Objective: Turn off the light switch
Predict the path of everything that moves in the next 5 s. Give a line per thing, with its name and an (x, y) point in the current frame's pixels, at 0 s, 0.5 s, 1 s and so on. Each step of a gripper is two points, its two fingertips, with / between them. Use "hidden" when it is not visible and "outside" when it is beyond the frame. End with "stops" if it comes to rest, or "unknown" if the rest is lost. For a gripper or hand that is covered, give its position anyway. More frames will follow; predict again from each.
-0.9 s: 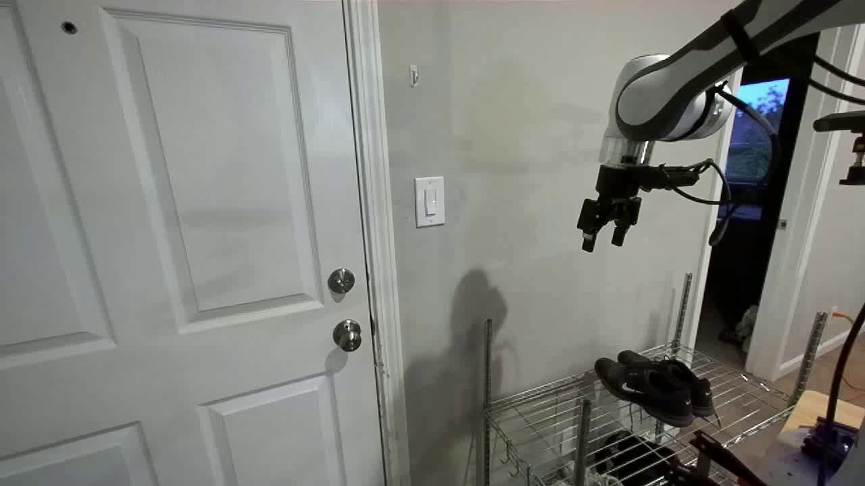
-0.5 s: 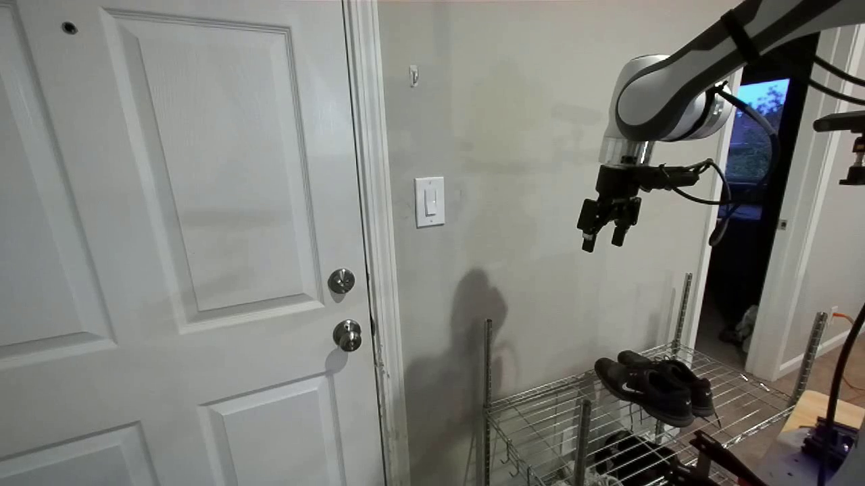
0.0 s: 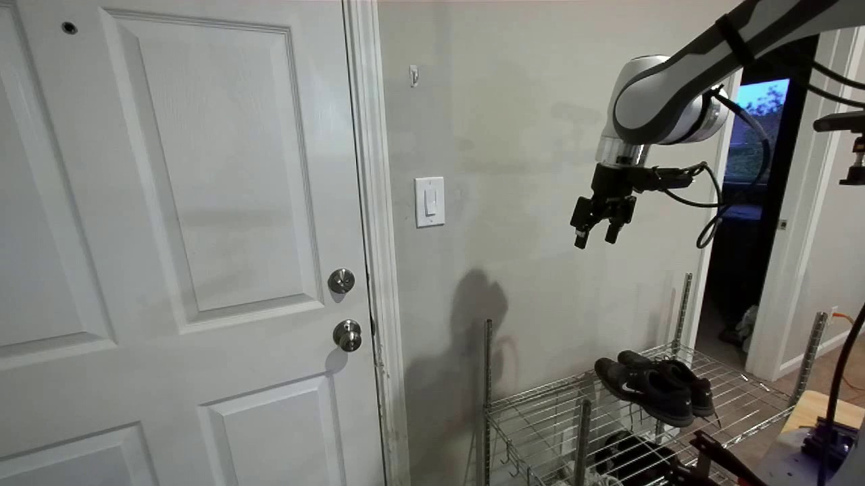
gripper: (610, 243)/(582, 247) (570, 249)/(539, 254) (538, 260)/(506, 267) (521, 264)/(488, 271) (521, 263)/(488, 270) (489, 266)/(453, 265) (463, 243)/(440, 239) (455, 222)/(449, 221) (441, 213)/(440, 213) (428, 230)/(427, 230) (419, 217)/(418, 216)

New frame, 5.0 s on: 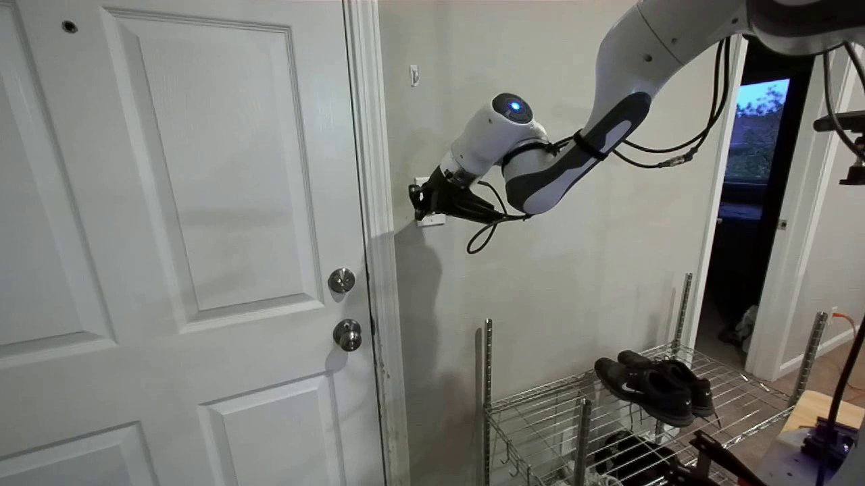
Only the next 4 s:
gripper: (419, 217)/(418, 216) (419, 234)/(418, 234) (428, 223)/(427, 223) (428, 217)/(428, 217) (434, 231)/(433, 231) (444, 223)/(443, 223) (443, 219)/(442, 219) (436, 216)/(435, 216) (432, 213)/(431, 213)

